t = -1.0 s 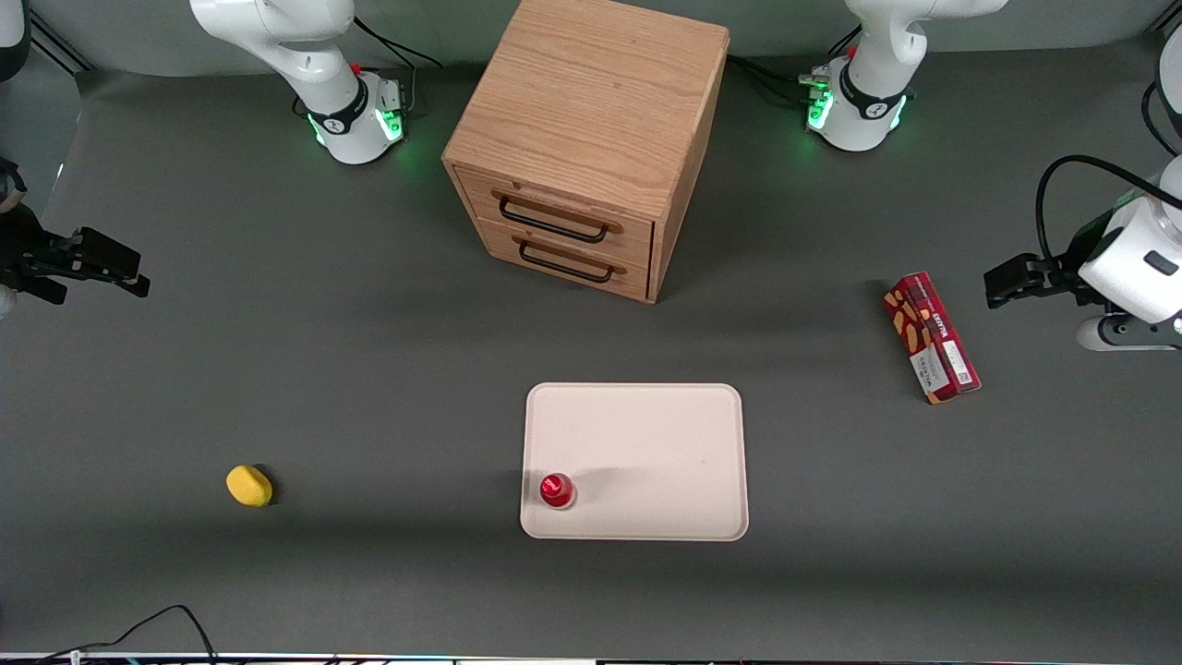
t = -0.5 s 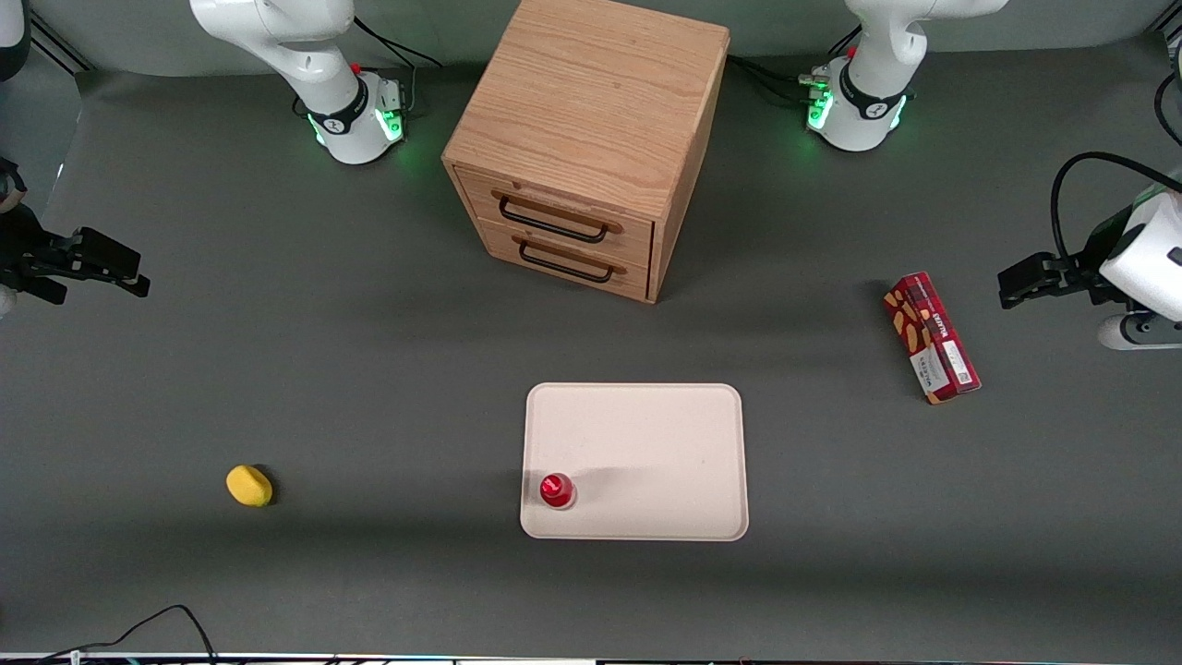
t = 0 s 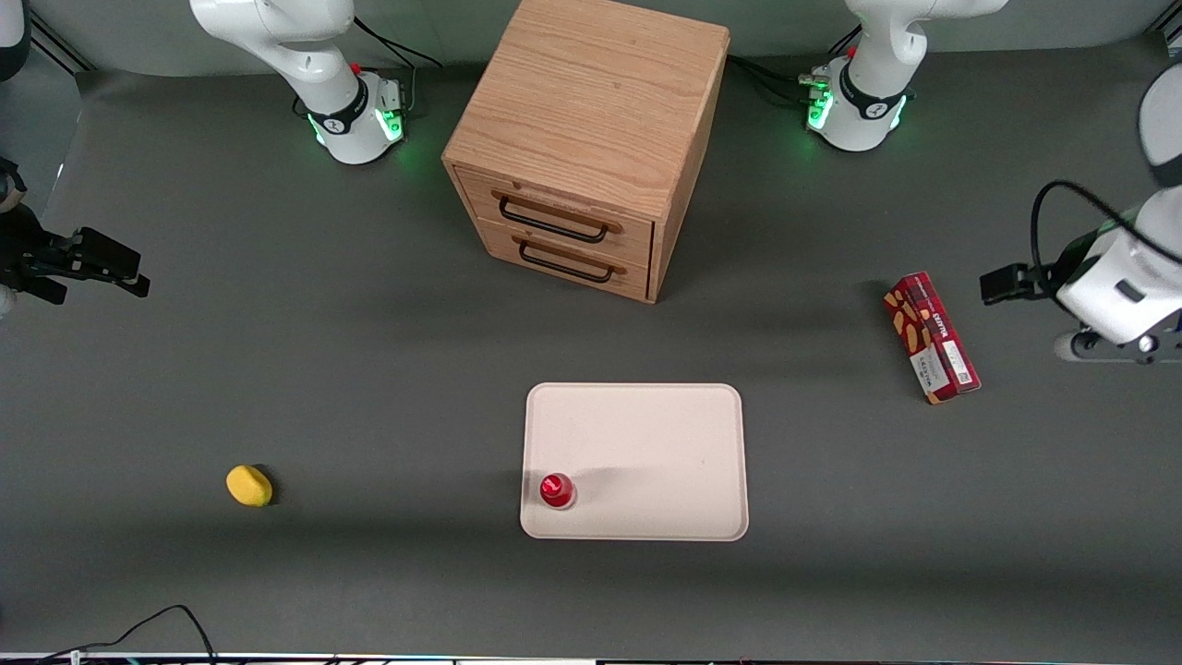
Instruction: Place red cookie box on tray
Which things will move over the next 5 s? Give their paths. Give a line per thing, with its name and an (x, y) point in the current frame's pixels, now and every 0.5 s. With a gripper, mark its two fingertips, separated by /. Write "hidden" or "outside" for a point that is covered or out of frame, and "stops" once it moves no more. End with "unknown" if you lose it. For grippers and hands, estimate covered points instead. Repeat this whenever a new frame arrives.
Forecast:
red cookie box: (933, 338) (933, 338) (933, 338) (933, 338) (933, 338) (933, 338) (921, 335) (907, 330) (893, 326) (816, 352) (725, 385)
gripper: (989, 298)/(1067, 297) (960, 334)/(1022, 330) (934, 335)/(988, 327) (928, 352)/(977, 338) (918, 361)/(966, 346) (918, 363)/(958, 350) (922, 360)/(941, 355) (926, 347)/(946, 342) (903, 347)/(927, 343) (783, 379)/(805, 371) (704, 414)/(724, 406)

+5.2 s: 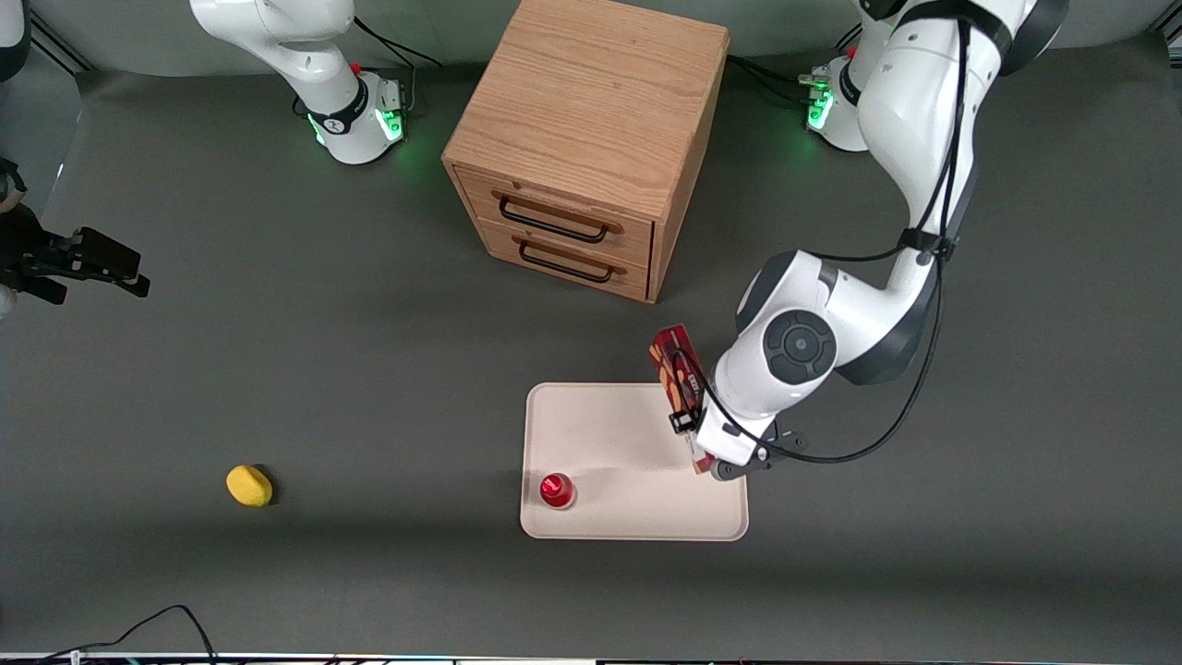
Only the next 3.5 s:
red cookie box: (687, 399) (702, 432) stops
gripper: (690, 426)/(710, 418) (712, 464)/(731, 457) (704, 467)/(723, 460) (699, 467)/(720, 461) (688, 468)/(738, 453) (734, 414)/(794, 398) (851, 316)/(925, 307) (1006, 230)/(1087, 232)

